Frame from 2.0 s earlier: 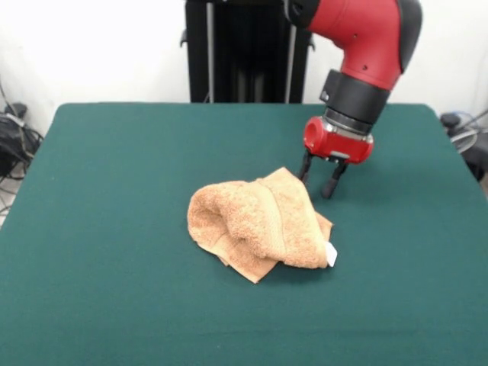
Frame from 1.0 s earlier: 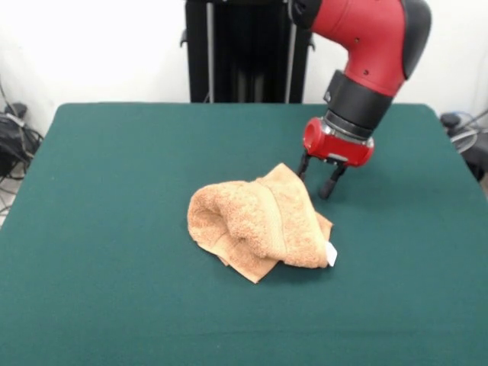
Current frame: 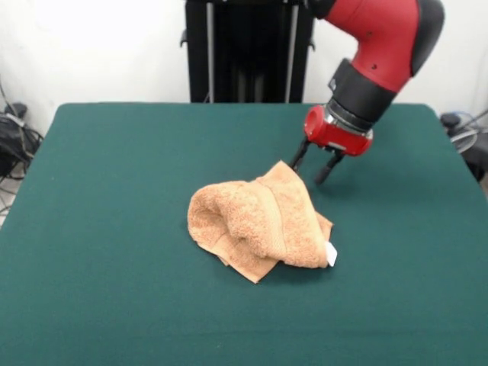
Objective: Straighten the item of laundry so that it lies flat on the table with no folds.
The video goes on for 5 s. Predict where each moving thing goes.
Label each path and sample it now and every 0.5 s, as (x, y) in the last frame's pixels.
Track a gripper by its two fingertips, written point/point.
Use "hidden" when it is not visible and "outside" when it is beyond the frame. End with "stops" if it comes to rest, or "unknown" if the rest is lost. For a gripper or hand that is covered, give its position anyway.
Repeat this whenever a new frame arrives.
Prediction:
gripper: (313, 183)/(294, 177) (294, 183)/(273, 176) (312, 178)/(292, 169) (299, 178)/(279, 169) (295, 172)/(275, 163) (286, 189)/(265, 180) (277, 202)/(255, 193) (280, 203)/(258, 194) (281, 203)/(258, 194) stops

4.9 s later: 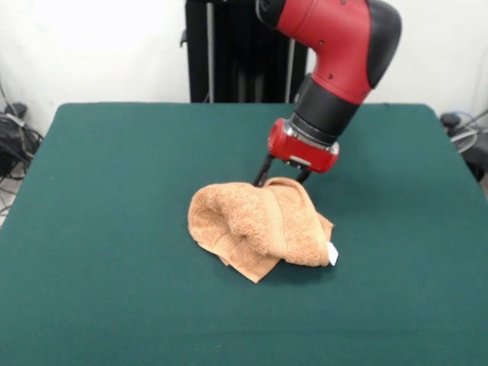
orange towel: (260, 226) (261, 226) (261, 226) (262, 226) (263, 226) (266, 225) (270, 223) (274, 212) (280, 199) (283, 196) (286, 194)
gripper: (283, 200)/(261, 192) (286, 200)/(264, 193) (288, 201)/(266, 194) (288, 201)/(266, 194) (278, 198)/(276, 197) (284, 197)/(284, 197) (286, 197)/(285, 197) (296, 186)/(295, 185) (309, 176)/(308, 175) (315, 173)/(315, 172) (317, 172)/(316, 172)

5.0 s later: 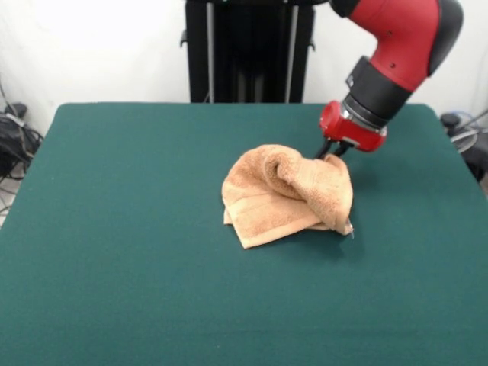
orange towel: (286, 194) (289, 190) (298, 181) (308, 172) (328, 168) (340, 162) (343, 150) (334, 142) (330, 138) (331, 139) (325, 144)
gripper: (317, 172)/(316, 172) (319, 168)/(319, 168) (325, 156)/(324, 155) (327, 137)/(327, 137) (346, 119)/(345, 119) (361, 102)/(360, 101) (339, 89)/(338, 89) (299, 88)/(298, 87) (295, 82)/(294, 82) (297, 82)/(296, 82) (282, 106)/(281, 106)

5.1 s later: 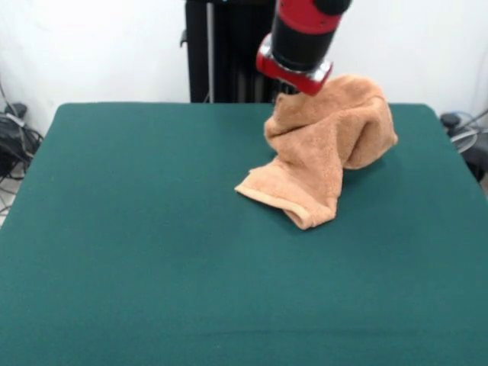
orange towel: (323, 146) (319, 149) (315, 149) (295, 148) (281, 150) (273, 151) (271, 151) (263, 152) (249, 154) (240, 155) (234, 157)
gripper: (279, 110)/(278, 110) (270, 117)/(270, 117) (255, 116)/(254, 116) (225, 116)/(224, 116) (208, 128)/(207, 128) (195, 142)/(195, 141) (194, 144)/(193, 143) (183, 153)/(183, 153) (160, 163)/(160, 163) (151, 171)/(150, 171) (144, 178)/(144, 178)

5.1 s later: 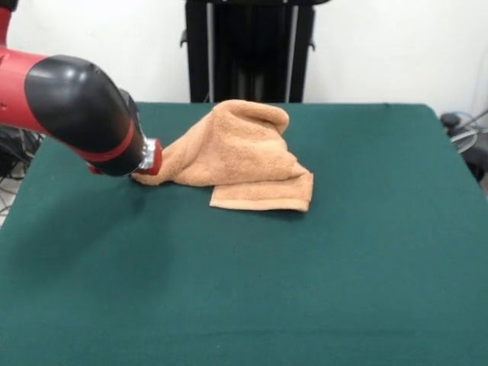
orange towel: (233, 158) (213, 165) (185, 176) (170, 186) (175, 188) (143, 204) (126, 210) (120, 216) (112, 220) (100, 225) (83, 228)
gripper: (146, 176)/(145, 176) (132, 187)/(131, 187) (98, 208)/(97, 208) (77, 224)/(76, 224) (85, 206)/(84, 206) (66, 150)/(65, 150) (31, 145)/(30, 144) (22, 158)/(21, 157) (10, 165)/(8, 164) outside outside

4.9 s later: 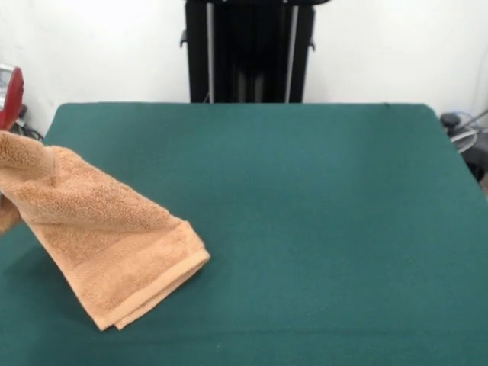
orange towel: (85, 228) (73, 229) (52, 236) (55, 237) (54, 251) (67, 249) (91, 228) (99, 216) (103, 214) (114, 210) (127, 200)
gripper: outside outside outside outside outside outside (58, 143)/(56, 142) (100, 114)/(99, 114) (113, 113)/(112, 113) (139, 110)/(138, 109) (175, 106)/(174, 105)

